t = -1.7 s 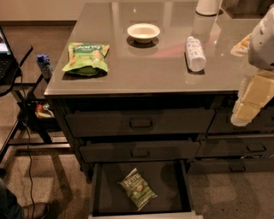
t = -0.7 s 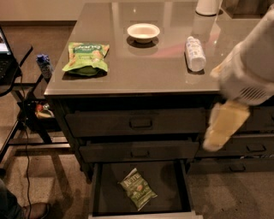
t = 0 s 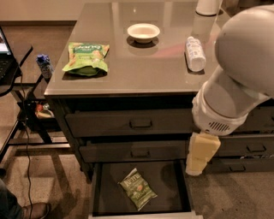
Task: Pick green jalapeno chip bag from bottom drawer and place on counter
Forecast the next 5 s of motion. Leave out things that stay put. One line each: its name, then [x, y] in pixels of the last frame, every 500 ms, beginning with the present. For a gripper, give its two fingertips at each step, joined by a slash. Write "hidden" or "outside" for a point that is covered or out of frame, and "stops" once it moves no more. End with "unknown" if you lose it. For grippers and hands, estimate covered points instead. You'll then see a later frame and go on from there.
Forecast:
robot gripper with yellow fingers: [193, 174]/[194, 104] [181, 198]/[184, 139] [175, 205]/[179, 153] [169, 201]/[175, 156] [165, 199]/[172, 158] [164, 201]/[170, 162] [161, 209]/[170, 172] [158, 213]/[168, 180] [158, 216]/[168, 182] [153, 214]/[165, 184] [150, 213]/[163, 184]

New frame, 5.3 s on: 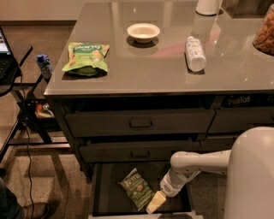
robot gripper with yellow fingers: [149, 212]/[163, 184] [144, 212]/[158, 185] [139, 212]/[154, 187] [135, 211]/[151, 187] [134, 208]/[150, 185] [131, 208]/[147, 186] [126, 207]/[142, 187] [124, 205]/[140, 186] [125, 202]/[141, 184] [127, 201]/[143, 183] [128, 202]/[143, 184]

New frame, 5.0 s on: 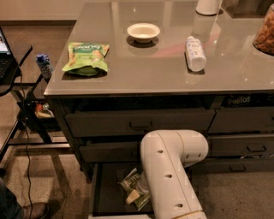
green Kettle jalapeno chip bag: [138, 189] [138, 188] [138, 185] [139, 184] [140, 184] [139, 186] [140, 187] [144, 187] [148, 187] [150, 187] [155, 189]
robot gripper with yellow fingers: [128, 202]/[143, 184] [131, 198]/[142, 185] [135, 192]/[141, 185] [137, 190]/[141, 186] [137, 189]/[141, 186] [137, 192]/[141, 188] [139, 193]/[143, 189] [142, 194]/[146, 190] [146, 194]/[150, 189] [149, 194]/[153, 189] [154, 196]/[158, 191]

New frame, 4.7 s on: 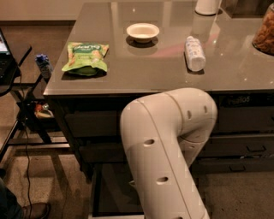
green Kettle jalapeno chip bag: [152, 187] [156, 189] [164, 191] [164, 188] [163, 185] [161, 179] [161, 176] [162, 173] [165, 172] [167, 172] [171, 173]
robot gripper with yellow fingers: [151, 195]/[155, 190] [155, 197]/[159, 192] [162, 200]/[167, 195] [162, 198]/[166, 192] [161, 195]/[165, 189] [159, 190]/[164, 184] [159, 186]/[165, 181] [161, 184]/[166, 179] [163, 182]/[169, 177] [165, 182]/[171, 176] [168, 183]/[174, 178]

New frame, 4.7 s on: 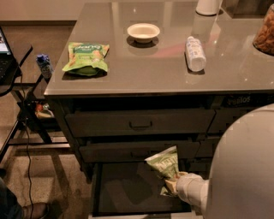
green Kettle jalapeno chip bag: [168, 172] [173, 174] [178, 176] [180, 176] [178, 168] [176, 162] [175, 162] [171, 153] [164, 142] [164, 142] [164, 135]
robot gripper with yellow fingers: [166, 181]/[171, 176] [170, 183]/[175, 178] [174, 186]/[179, 180] [176, 185]/[181, 179] [173, 177]/[179, 172] [171, 171]/[177, 166] [171, 171]/[176, 166] [167, 163]/[173, 158] [161, 152]/[167, 147] [161, 152]/[167, 147] [161, 147]/[167, 141]

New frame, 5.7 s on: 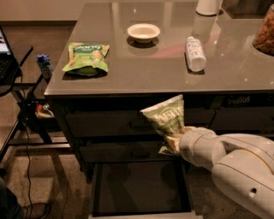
green Kettle jalapeno chip bag: [169, 124] [166, 113] [154, 82] [150, 76] [149, 72] [150, 71] [151, 69] [147, 64] [143, 56] [141, 53] [137, 55]
robot gripper with yellow fingers: [166, 138]/[173, 132] [163, 126]/[170, 120] [153, 95]/[160, 89] [149, 89]/[156, 83] [148, 85]/[155, 79] [149, 83]/[155, 77] [150, 80]/[156, 74] [146, 74]/[152, 68] [143, 66]/[149, 60] [140, 63]/[146, 57] [136, 64]/[142, 58]

